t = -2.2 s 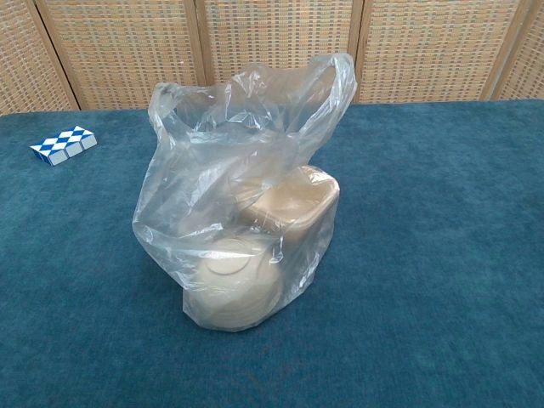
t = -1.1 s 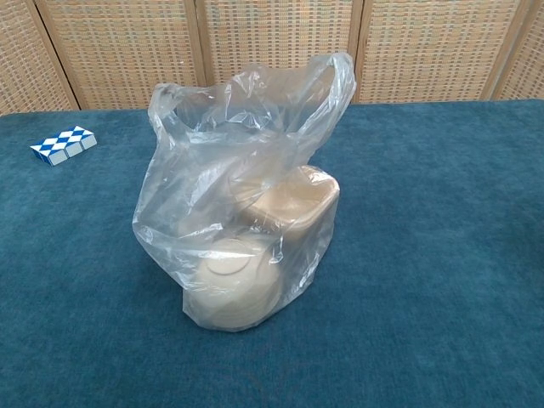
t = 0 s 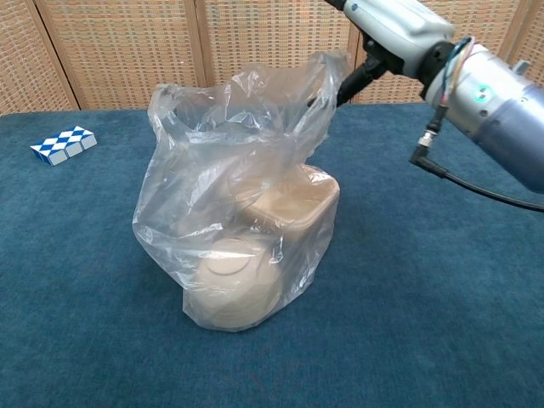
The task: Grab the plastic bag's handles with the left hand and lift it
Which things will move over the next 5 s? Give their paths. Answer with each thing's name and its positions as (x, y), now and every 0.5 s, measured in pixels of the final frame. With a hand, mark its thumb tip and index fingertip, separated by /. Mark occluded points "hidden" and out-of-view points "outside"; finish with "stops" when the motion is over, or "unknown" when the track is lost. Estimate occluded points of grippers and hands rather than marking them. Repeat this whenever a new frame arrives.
clear plastic bag: (238, 192) (236, 189) (233, 179) (236, 173) (240, 170) (243, 160) (243, 161) (243, 161) (250, 162) (249, 160) (243, 156)
left robot hand: outside outside outside outside outside outside (38, 142)/(75, 59) (100, 97)/(151, 59) (158, 54)/(197, 53) (167, 21)/(223, 37) (118, 3)/(225, 22)
right robot hand: (309, 104)/(279, 0) (279, 37)/(257, 0) (292, 5)/(272, 0) outside outside outside outside outside outside outside outside

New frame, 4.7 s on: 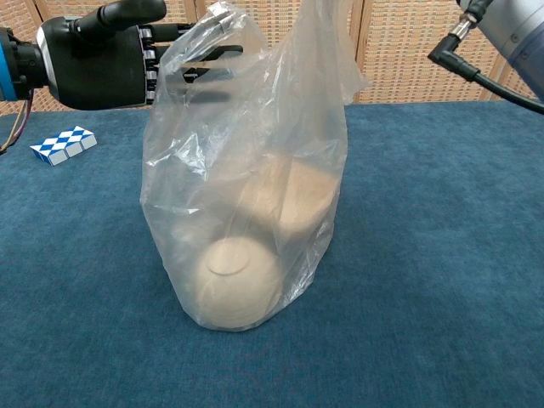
left robot hand: (163, 8)/(231, 26) (88, 0)/(221, 19) (128, 0)/(277, 22) (162, 0)/(282, 0) (105, 0)/(230, 0) (114, 0)/(245, 0) (108, 0)/(240, 0) (127, 0)/(256, 0) (200, 0)/(298, 0) (285, 0)/(331, 14) (278, 12)/(355, 19)

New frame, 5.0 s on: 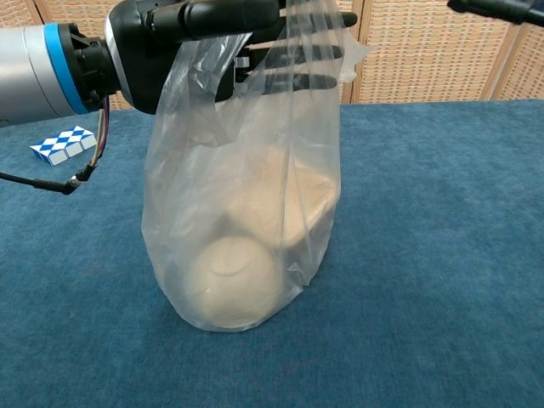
clear plastic bag: (245, 163) (250, 159) (257, 158) (264, 164) (273, 169) (280, 171) (287, 170) (291, 166) (290, 166) (289, 170) (289, 172)
rectangular beige container: (280, 200) (281, 201) (283, 203) (287, 204) (291, 206) (294, 208) (296, 209) (296, 209) (298, 210) (304, 211) (305, 212)
left robot hand: (278, 12)/(355, 19) (301, 4)/(367, 7) (330, 0)/(380, 0) (362, 3)/(398, 0) (397, 7)/(421, 1) (423, 7)/(431, 1) (444, 4)/(439, 1) (443, 0)/(440, 1) (426, 0)/(430, 0) (426, 0)/(424, 0) (420, 1)/(412, 0)

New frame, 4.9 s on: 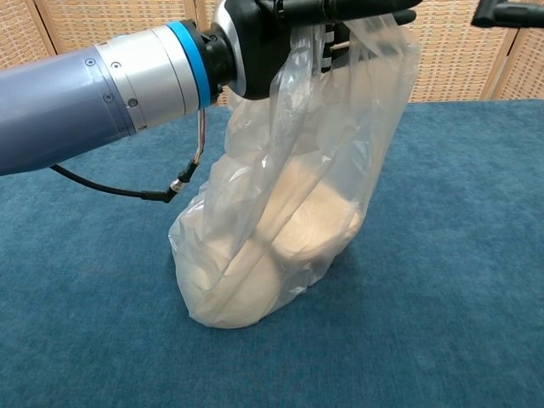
clear plastic bag: (289, 172) (287, 174) (286, 174) (285, 171) (284, 168) (282, 163) (283, 154) (285, 152) (285, 150) (281, 145) (274, 138)
rectangular beige container: (305, 212) (305, 212) (305, 212) (305, 212) (305, 212) (304, 212) (300, 212) (294, 212) (292, 211) (288, 208) (283, 201)
left robot hand: (422, 0)/(414, 0) (414, 5)/(406, 2) (406, 6)/(398, 2) (398, 1)/(392, 0) (394, 0)/(389, 0) (381, 0)/(381, 0) (391, 0)/(391, 0) (394, 0)/(394, 0) (400, 0)/(400, 0) outside outside

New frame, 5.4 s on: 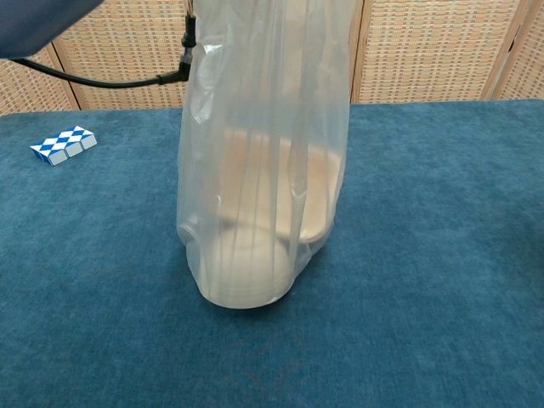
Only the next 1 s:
clear plastic bag: (264, 129) (295, 108) (254, 93)
round beige bowl: (246, 266) (305, 238) (252, 220)
rectangular beige container: (279, 189) (316, 158) (274, 140)

